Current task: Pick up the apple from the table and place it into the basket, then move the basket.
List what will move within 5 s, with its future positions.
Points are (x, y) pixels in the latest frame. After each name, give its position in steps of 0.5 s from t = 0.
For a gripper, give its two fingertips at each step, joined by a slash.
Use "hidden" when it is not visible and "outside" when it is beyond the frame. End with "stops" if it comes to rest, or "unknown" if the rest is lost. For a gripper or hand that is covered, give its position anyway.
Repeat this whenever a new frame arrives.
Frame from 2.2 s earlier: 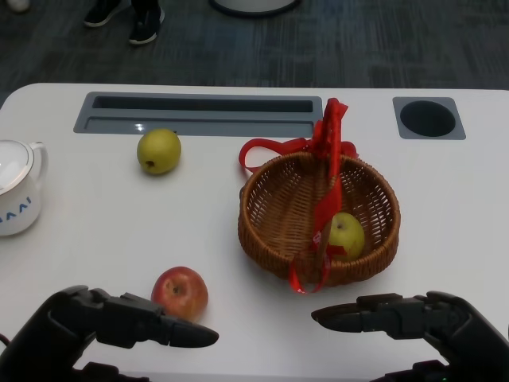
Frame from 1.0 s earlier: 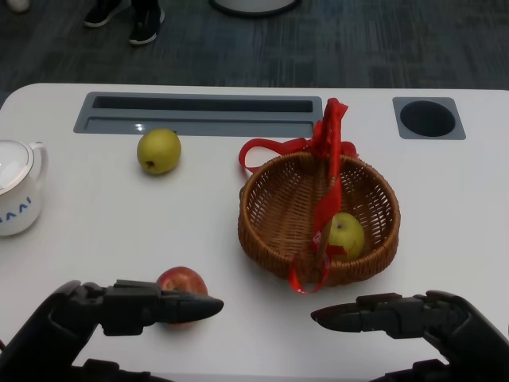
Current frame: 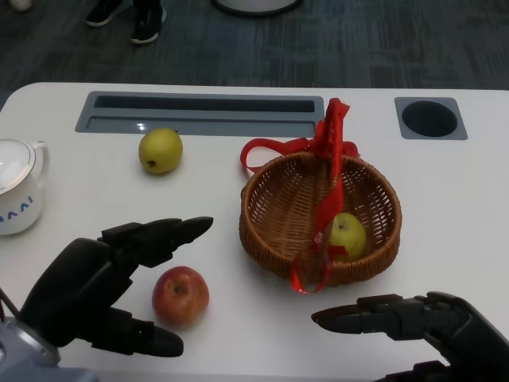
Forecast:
red apple: (180, 296) (183, 291) (186, 285) (200, 276) (200, 273) (196, 254) (208, 226) (234, 190) (265, 185) (290, 189) (289, 221)
yellow-green pear: (342, 236) (342, 236) (342, 236) (342, 236) (342, 236) (342, 236) (342, 236) (342, 236) (342, 236) (345, 236) (353, 235)
left gripper: (183, 347)/(213, 220) (187, 338)/(210, 224) (191, 329)/(207, 228) (213, 311)/(223, 231) (216, 303)/(223, 233) (212, 289)/(218, 215) (225, 266)/(230, 186) (249, 236)/(258, 151) (278, 227)/(292, 148) (300, 221)/(318, 139) (294, 224)/(310, 104)
right gripper: (360, 380)/(312, 317) (363, 380)/(314, 320) (367, 380)/(315, 323) (368, 380)/(316, 325) (370, 380)/(317, 327) (372, 380)/(318, 328) (371, 380)/(318, 326) (369, 380)/(317, 324) (369, 380)/(317, 326) stops

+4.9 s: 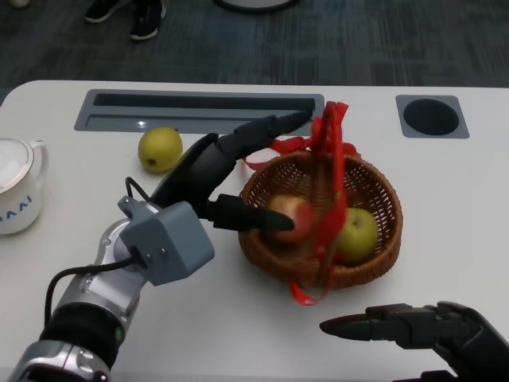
red apple: (289, 219) (289, 230) (288, 226) (286, 229) (285, 228) (284, 228) (284, 228) (283, 229) (290, 219) (309, 195) (343, 159)
wicker basket with red ribbon: (321, 215) (318, 213) (318, 213) (318, 213) (317, 213) (317, 213) (317, 213) (316, 213) (322, 204) (341, 182) (375, 152)
yellow-green pear: (355, 235) (345, 234) (345, 234) (345, 234) (345, 234) (344, 235) (343, 236) (341, 236) (345, 227) (362, 205) (387, 177)
left gripper: (294, 225)/(313, 113) (292, 220)/(301, 69) (246, 262)/(259, 123) (220, 301)/(235, 177) (207, 320)/(225, 205) (204, 328)/(225, 221) (205, 332)/(226, 229) (208, 335)/(230, 233) (212, 334)/(234, 233) (214, 334)/(234, 232) (211, 337)/(230, 235)
right gripper: (373, 380)/(320, 326) (374, 380)/(322, 326) (398, 380)/(361, 313) (417, 341)/(379, 270) (402, 301)/(355, 228) (386, 283)/(330, 217) (383, 282)/(329, 233) (384, 280)/(340, 251) (385, 263)/(349, 242) (398, 236)/(364, 218) (416, 209)/(385, 188)

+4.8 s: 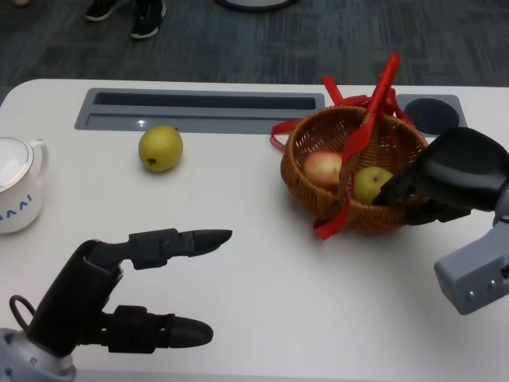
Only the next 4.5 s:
red apple: (325, 173) (371, 138) (397, 128) (399, 126) (399, 126) (403, 123) (408, 119) (398, 124) stops
wicker basket with red ribbon: (358, 165) (400, 134) (425, 126) stops
yellow-green pear: (374, 188) (406, 161) (436, 152) (438, 150) (435, 153) stops
left gripper: (213, 334)/(232, 232) (208, 341)/(226, 240) (201, 344)/(218, 243) (199, 345)/(216, 246) (197, 342)/(214, 245) (196, 340)/(213, 242) stops
right gripper: (406, 220)/(374, 202) (429, 193)/(401, 168) (448, 178)/(422, 155) (449, 176)/(421, 147) (451, 185)/(419, 130) (447, 215)/(416, 141) (444, 244)/(413, 151) (417, 295)/(381, 195) (372, 334)/(328, 227) (338, 333)/(296, 232)

